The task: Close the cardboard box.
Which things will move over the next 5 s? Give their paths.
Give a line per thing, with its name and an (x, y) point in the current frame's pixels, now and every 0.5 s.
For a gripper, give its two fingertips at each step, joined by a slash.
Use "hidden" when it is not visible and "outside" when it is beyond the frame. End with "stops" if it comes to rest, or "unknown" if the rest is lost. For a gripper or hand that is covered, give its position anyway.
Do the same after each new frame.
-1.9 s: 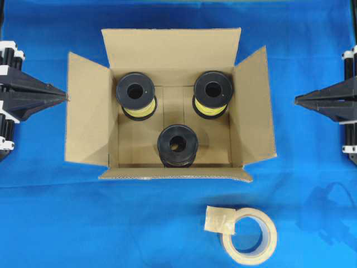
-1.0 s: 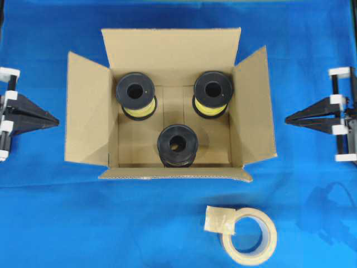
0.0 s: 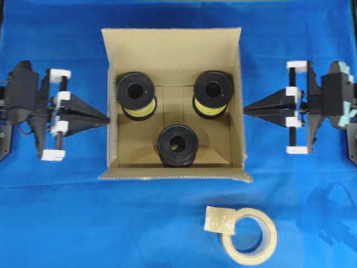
cardboard box: (175, 104) (175, 104) (175, 104) (175, 104) (175, 101) (175, 98) stops
robot's left gripper: (106, 120)/(106, 123) (139, 108)/(139, 111) (149, 112)/(149, 115) (174, 93)/(174, 95) (196, 66)/(196, 68) (194, 65)/(195, 67) (194, 65)/(195, 68) (192, 67)/(192, 69) stops
robot's right gripper: (247, 113)/(247, 108) (212, 110)/(212, 106) (203, 110)/(204, 106) (202, 108)/(203, 104) (202, 108)/(203, 104) (202, 108)/(203, 104) (214, 117)/(214, 112) (242, 200)/(240, 194) (238, 219)/(236, 214) (231, 157)/(231, 152) (224, 142)/(225, 138)

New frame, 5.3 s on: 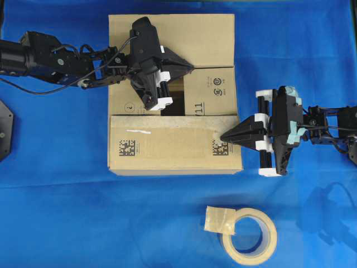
cardboard box: (174, 95) (174, 95) (174, 95) (174, 95) (174, 102) (174, 113) (175, 120) stops
robot's left gripper: (193, 67)/(194, 69) (197, 37)/(198, 40) outside (175, 1)/(176, 3) (174, 9)/(175, 12) (174, 51)/(174, 53) (165, 94)/(165, 97) (154, 104)/(155, 106) (152, 104)/(152, 106) (148, 110)/(148, 112) (132, 112)/(132, 114)
robot's right gripper: (224, 142)/(224, 137) (223, 142)/(223, 137) (223, 142)/(223, 137) (223, 142)/(223, 137) (223, 142)/(223, 137) (223, 139)/(223, 135) (222, 135)/(223, 131) (222, 126)/(223, 122) (223, 114)/(224, 110) stops

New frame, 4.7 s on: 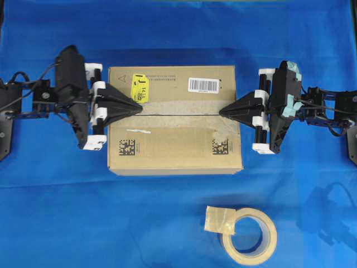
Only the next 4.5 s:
robot's left gripper: (139, 109)/(140, 111) (132, 113)/(132, 115) (132, 116)/(132, 118) stops

